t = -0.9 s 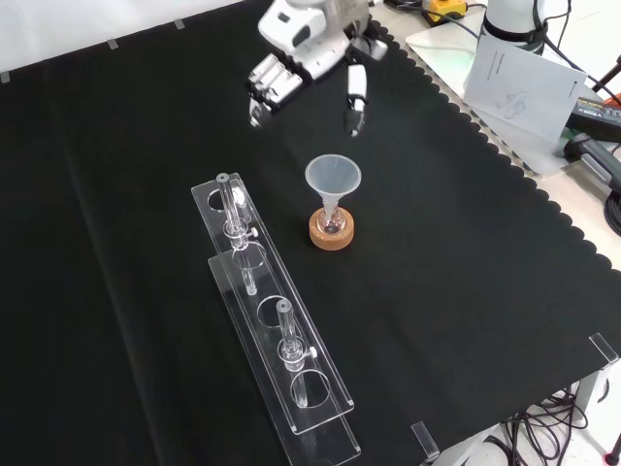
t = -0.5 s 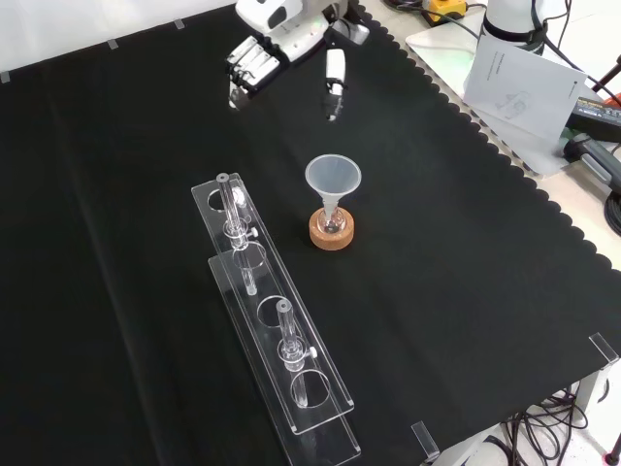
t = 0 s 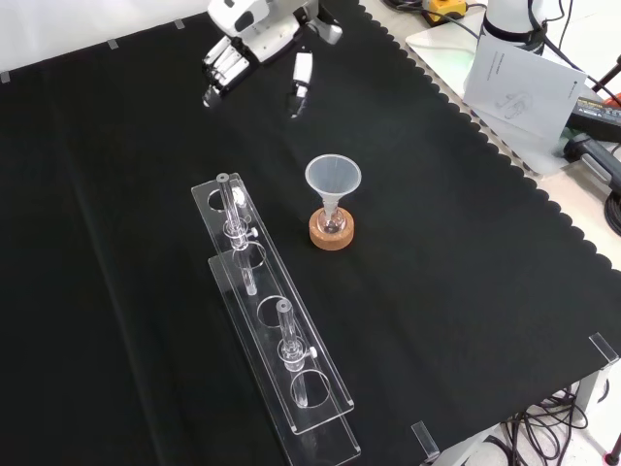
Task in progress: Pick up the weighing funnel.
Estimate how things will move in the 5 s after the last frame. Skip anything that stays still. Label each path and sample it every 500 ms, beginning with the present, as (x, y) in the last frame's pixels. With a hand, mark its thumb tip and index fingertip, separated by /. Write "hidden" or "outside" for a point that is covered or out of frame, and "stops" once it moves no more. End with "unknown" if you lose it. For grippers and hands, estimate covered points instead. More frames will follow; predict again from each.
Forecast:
white five-fingered robot hand: (293, 116)/(209, 104) (277, 133)/(204, 131) (275, 150)/(207, 150) (273, 168)/(210, 169) (272, 185)/(213, 187) (268, 188)/(213, 190) (263, 191)/(213, 193) (260, 193)/(213, 195) (259, 196)/(214, 197) (258, 198)/(219, 197) (259, 196)/(221, 192)

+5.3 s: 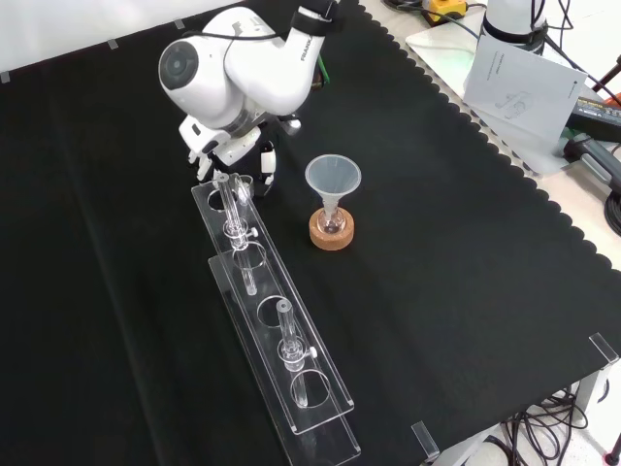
small glass weighing funnel: (244, 194) (242, 183) (241, 173) (243, 175) (246, 180) (247, 182) (247, 184) (248, 184) (248, 184) (246, 183) (242, 172)
white five-fingered robot hand: (259, 194)/(222, 189) (259, 183)/(221, 178) (258, 173)/(219, 166) (261, 176)/(221, 170) (264, 181)/(224, 176) (265, 182)/(225, 177) (266, 182)/(226, 179) (266, 183)/(226, 180) (267, 184)/(227, 181) (264, 182)/(225, 180) (261, 170)/(222, 168)

